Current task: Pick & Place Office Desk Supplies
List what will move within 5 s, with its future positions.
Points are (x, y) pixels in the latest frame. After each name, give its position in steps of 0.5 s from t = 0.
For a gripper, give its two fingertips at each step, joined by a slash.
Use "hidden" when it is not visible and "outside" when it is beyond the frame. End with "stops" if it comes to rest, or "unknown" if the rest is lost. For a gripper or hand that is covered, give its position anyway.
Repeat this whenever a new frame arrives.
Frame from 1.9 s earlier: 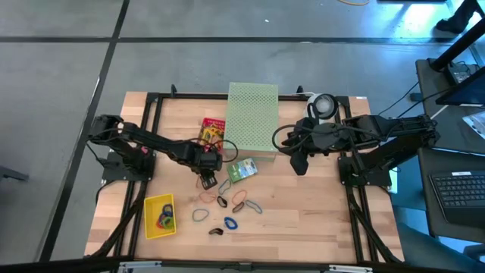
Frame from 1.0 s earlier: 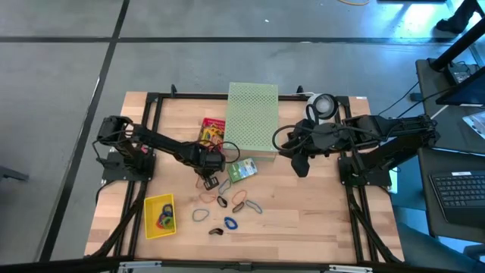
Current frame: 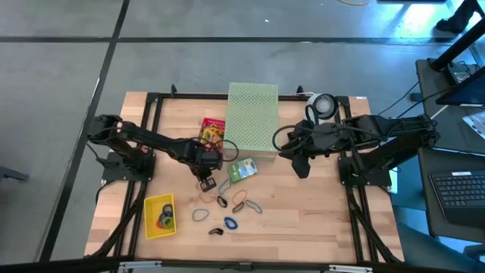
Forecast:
orange rubber band: hidden hidden (230, 153) (231, 157) (239, 158) (242, 155) (244, 152) (247, 150) (283, 145) (298, 146) (301, 144)
robot's left gripper: (207, 177)/(207, 177) (216, 169)/(216, 169) (230, 155)/(230, 155) (231, 159)/(231, 159) (238, 161)/(238, 161) (239, 161)/(239, 161) (241, 155)/(241, 155) (237, 148)/(236, 153) (223, 151)/(224, 156) (216, 156)/(218, 162) (223, 160)/(225, 165)
robot's right gripper: (279, 155)/(282, 149) (269, 155)/(270, 148) (242, 168)/(244, 156) (238, 159)/(241, 147) (236, 156)/(239, 144) (238, 149)/(238, 148) (237, 151)/(237, 151) (243, 146)/(243, 146) (283, 137)/(283, 137) (310, 146)/(310, 146) (305, 144)/(305, 144)

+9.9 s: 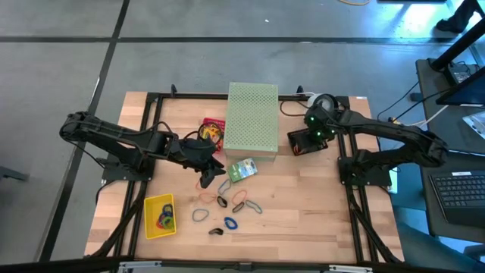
robot's left gripper: (224, 167)/(225, 172) (218, 169)/(220, 174) (216, 164)/(218, 170) (217, 167)/(219, 172) (218, 165)/(219, 171) (223, 168)/(223, 174) (229, 175)/(229, 181) (232, 175)/(232, 181) stops
robot's right gripper: (300, 145)/(303, 145) (294, 147)/(297, 146) (282, 166)/(283, 165) (271, 176)/(275, 175) (259, 176)/(264, 178) (257, 175)/(260, 177) (257, 172)/(260, 175) (256, 172)/(259, 175) (252, 174)/(256, 177) (251, 172)/(254, 175) (252, 168)/(255, 171)

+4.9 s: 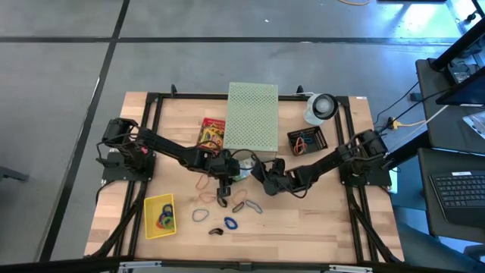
green and white packet: (241, 170) (240, 170) (240, 170) (238, 175) (236, 186) (233, 184) (231, 183) (224, 177) (222, 179) (218, 175) (215, 173)
robot's left gripper: (235, 175)/(235, 181) (236, 177)/(236, 183) (236, 177)/(236, 183) (231, 183)/(230, 189) (232, 182)/(231, 187) (227, 180)/(227, 185) (218, 173)/(218, 178) (214, 166)/(214, 171) (216, 172)/(210, 179) (219, 170)/(211, 176) (220, 174)/(212, 178)
robot's right gripper: (252, 169)/(255, 172) (252, 166)/(255, 169) (254, 167)/(254, 167) (251, 176)/(251, 176) (250, 181)/(250, 181) (250, 179)/(250, 179) (241, 179)/(241, 179) (231, 173)/(231, 173) (229, 174)/(229, 174) (228, 172)/(228, 172) (228, 165)/(228, 165)

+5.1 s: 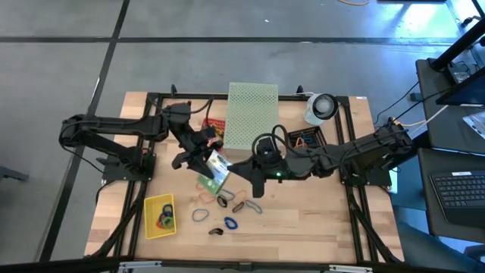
green and white packet: (214, 172) (218, 167) (221, 161) (216, 148) (204, 128) (210, 127) (211, 133) stops
robot's left gripper: (220, 176)/(213, 179) (218, 178)/(215, 179) (219, 176)/(215, 178) (219, 149)/(219, 151) (202, 129)/(204, 130) (210, 129)/(212, 130) (212, 134)/(214, 135) (210, 133)/(213, 134) (209, 135)/(212, 135) stops
robot's right gripper: (228, 166)/(228, 166) (228, 167)/(228, 167) (227, 166)/(229, 160) (265, 140)/(268, 134) (279, 139)/(282, 134) (305, 132)/(307, 128) (309, 130)/(311, 126) (309, 132)/(310, 128) (309, 133)/(310, 130) stops

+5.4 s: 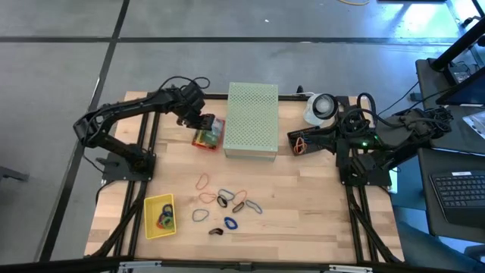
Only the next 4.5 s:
orange rubber band: (202, 181) (202, 181) (202, 181) hidden hidden hidden hidden (205, 178) (215, 169) (225, 160)
robot's left gripper: (204, 129)/(211, 130) (209, 136)/(212, 136) (207, 166)/(210, 172) (200, 181)/(205, 188) (202, 183)/(205, 188) (204, 181)/(208, 187) (201, 183)/(205, 188) (204, 186)/(204, 186) (212, 180)/(212, 180) (227, 160)/(227, 160)
robot's right gripper: (308, 137)/(309, 133) (309, 138)/(310, 134) (309, 137)/(310, 133) (308, 137)/(309, 133) (308, 138)/(309, 134) (308, 140)/(309, 136) (308, 140)/(309, 136) (308, 140)/(309, 136) (304, 143)/(305, 139) (284, 159)/(284, 153)

